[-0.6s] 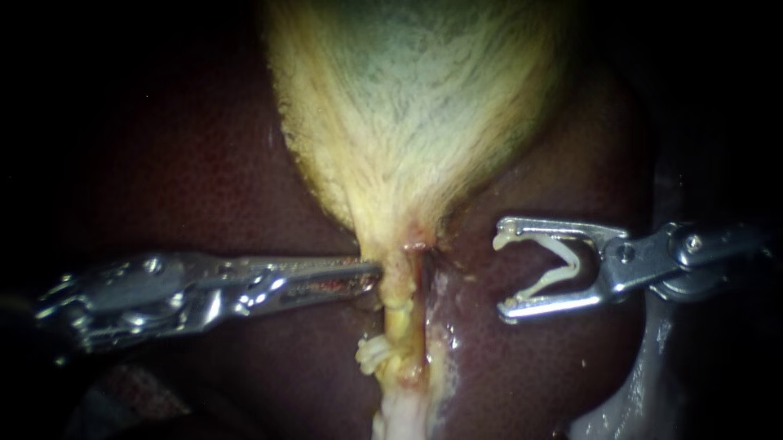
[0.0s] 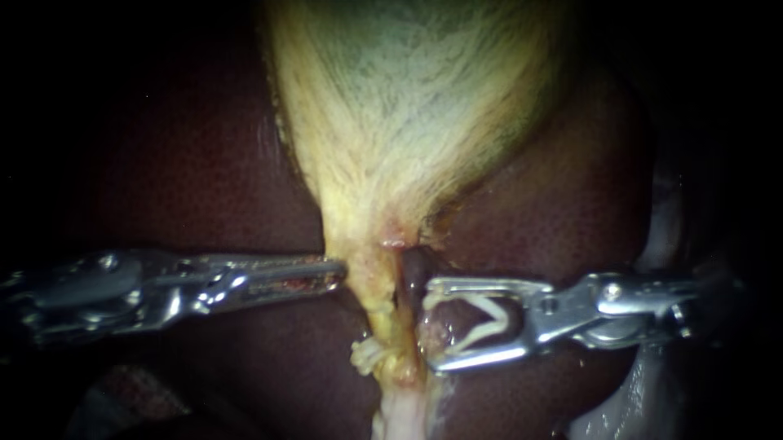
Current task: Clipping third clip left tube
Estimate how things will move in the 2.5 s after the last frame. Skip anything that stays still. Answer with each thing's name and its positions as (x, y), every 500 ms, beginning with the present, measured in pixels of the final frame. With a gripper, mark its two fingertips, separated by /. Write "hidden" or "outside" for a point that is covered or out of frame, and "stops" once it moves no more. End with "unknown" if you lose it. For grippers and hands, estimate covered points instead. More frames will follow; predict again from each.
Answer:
white surgical clip: (469, 325) (432, 324) (391, 338) (363, 349) (365, 324) (367, 314)
yellowish duct tube: (383, 312) (376, 312) stops
right gripper: (428, 285)/(432, 365) (402, 288)/(394, 358) (363, 306)/(356, 372) (327, 319)/(330, 387) (328, 302)/(328, 350) (330, 303)/(330, 324)

